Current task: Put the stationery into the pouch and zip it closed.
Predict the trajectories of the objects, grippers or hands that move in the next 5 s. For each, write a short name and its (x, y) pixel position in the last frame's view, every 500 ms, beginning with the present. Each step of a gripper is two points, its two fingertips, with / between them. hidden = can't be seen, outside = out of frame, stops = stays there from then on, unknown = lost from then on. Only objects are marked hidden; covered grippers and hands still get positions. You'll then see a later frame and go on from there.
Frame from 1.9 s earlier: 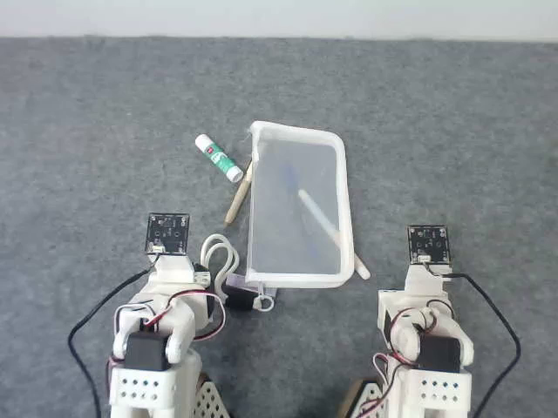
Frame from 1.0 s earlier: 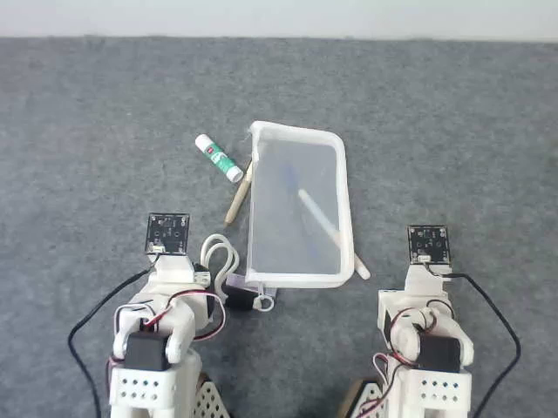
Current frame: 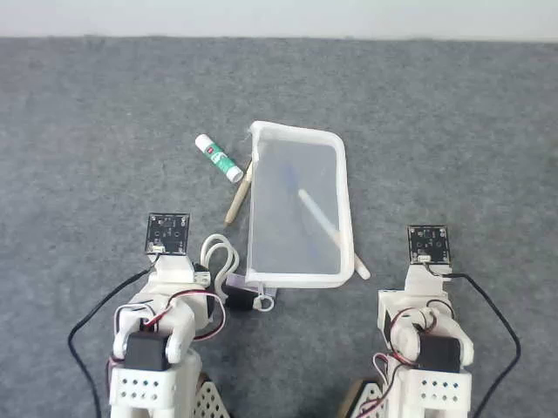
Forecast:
translucent white mesh zipper pouch: (298, 206) (298, 206) (298, 206) (298, 206) (298, 206) (298, 206) (298, 206) (298, 206) (298, 202) (296, 179) (297, 150)
left gripper: (194, 267)/(201, 267) (194, 267)/(201, 267) (188, 267)/(195, 267) (175, 267)/(182, 267) stops
right gripper: (398, 293)/(405, 293) (398, 293)/(405, 293) (398, 293)/(405, 293) (394, 293)/(402, 293) (387, 293)/(395, 293) (370, 279)/(378, 276) (355, 264)/(364, 260) (332, 263)/(347, 258) (299, 270)/(320, 262) (304, 241)/(319, 237) (304, 211)/(324, 208)

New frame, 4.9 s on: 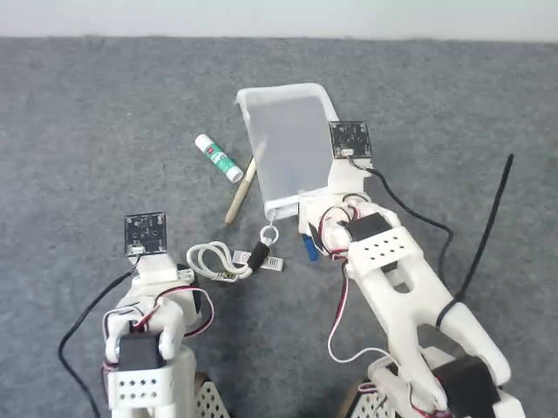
left gripper: (174, 267)/(181, 267) (174, 267)/(181, 267) (174, 267)/(181, 267) (174, 267)/(181, 267) (174, 267)/(181, 267) (174, 267)/(181, 267) (174, 267)/(181, 267) (174, 267)/(181, 267) (174, 267)/(181, 267) (167, 251)/(173, 250) (183, 224)/(211, 224)
right gripper: (311, 209)/(328, 206) (274, 219)/(307, 213) (256, 235)/(291, 219) (264, 237)/(292, 223) (271, 239)/(292, 228) (279, 242)/(292, 233) (285, 243)/(294, 237) (288, 242)/(296, 236) (285, 233)/(293, 227) (277, 215)/(285, 209) (272, 204)/(279, 198)

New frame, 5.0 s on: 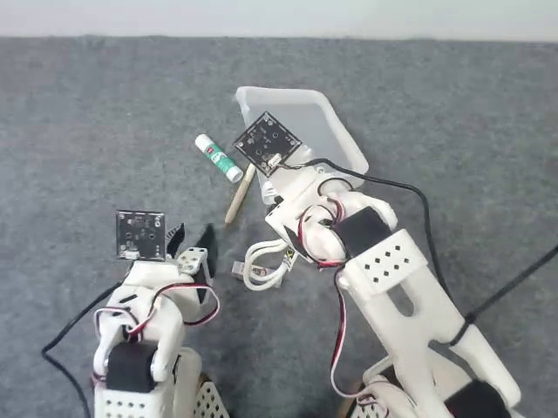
translucent white mesh zipper pouch: (300, 142) (299, 141) (295, 154) (292, 158) (290, 160) (291, 160) (286, 162) (276, 168) (266, 170) stops
left gripper: (183, 224)/(211, 224) (194, 202)/(239, 201) (208, 193)/(254, 197) (214, 202)/(258, 209) (217, 209)/(260, 219) (215, 210)/(259, 216) (214, 209)/(246, 213) (209, 207)/(224, 210) (196, 204)/(204, 205) (190, 203)/(198, 203) (188, 203)/(202, 203)
right gripper: (272, 204)/(279, 198) (270, 197)/(278, 191) (263, 222)/(270, 216) (262, 224)/(269, 217) (262, 225)/(269, 219) (265, 226)/(272, 220) (265, 233)/(272, 227) (273, 231)/(280, 225) (290, 220)/(298, 214) (310, 207)/(318, 201) (319, 201)/(328, 195)

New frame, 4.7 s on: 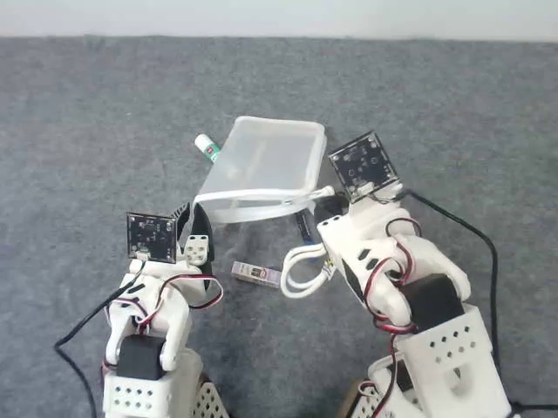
translucent white mesh zipper pouch: (265, 170) (268, 169) (271, 170) (275, 171) (279, 172) (271, 170) (261, 169) (220, 161) (177, 154) (166, 158) (154, 163)
left gripper: (189, 203)/(198, 203) (187, 203)/(205, 203) (191, 201)/(217, 204) (194, 200)/(229, 206) (198, 199)/(241, 207) (200, 195)/(224, 201) (200, 185)/(210, 188) (164, 165)/(173, 167) (123, 150)/(131, 152) (111, 156)/(119, 157) (99, 161)/(108, 162)
right gripper: (317, 203)/(326, 197) (320, 200)/(329, 194) (319, 201)/(328, 195) (318, 203)/(326, 197) (316, 204)/(325, 198) (316, 204)/(325, 198) (307, 215)/(324, 201) (310, 218)/(332, 203) (316, 213)/(338, 203) (310, 211)/(332, 201) (305, 208)/(327, 199)

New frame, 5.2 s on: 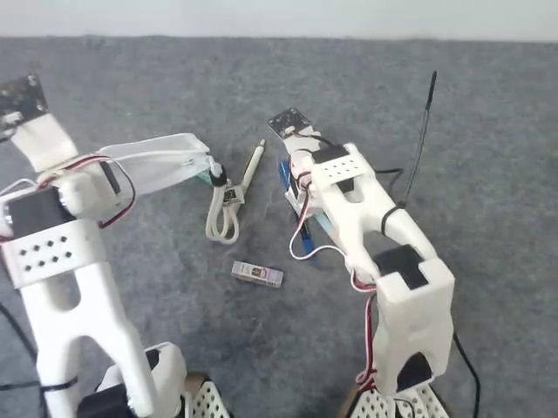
translucent white mesh zipper pouch: (150, 165) (150, 165) (150, 165) (153, 164) (158, 160) stops
pastel blue and pink pen: (334, 234) (333, 235) (330, 239) (310, 227) (255, 196) (203, 171) (188, 152) (172, 144) (170, 148) (166, 163) (163, 169)
left gripper: (94, 164)/(103, 165) (94, 164)/(103, 165) (94, 164)/(103, 165) (97, 161)/(106, 162) (104, 157)/(113, 158) (109, 156)/(118, 157) stops
right gripper: (303, 207)/(324, 198) (307, 206)/(318, 201) (308, 204)/(319, 200) (293, 187)/(306, 182) (237, 159)/(254, 150) (183, 138)/(205, 127) (172, 123)/(196, 112) (162, 119)/(186, 109) (166, 124)/(189, 115) (162, 145)/(188, 123) (160, 161)/(187, 133)

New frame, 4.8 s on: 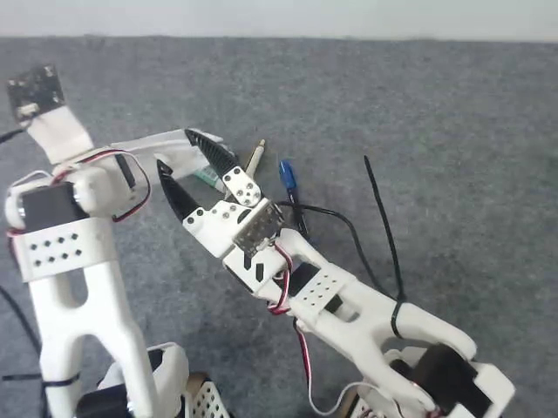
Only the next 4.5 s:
blue and black marker: (298, 211) (298, 211) hidden hidden hidden (298, 211) (298, 211) (295, 213) (289, 217) (284, 221)
right gripper: (157, 159)/(185, 130) (164, 165)/(190, 138) (184, 163)/(210, 142) (205, 162)/(230, 147) (233, 164)/(258, 152) (265, 172)/(293, 161) (271, 178)/(297, 167) (270, 181)/(292, 172) (265, 183)/(282, 175) (259, 185)/(272, 179)

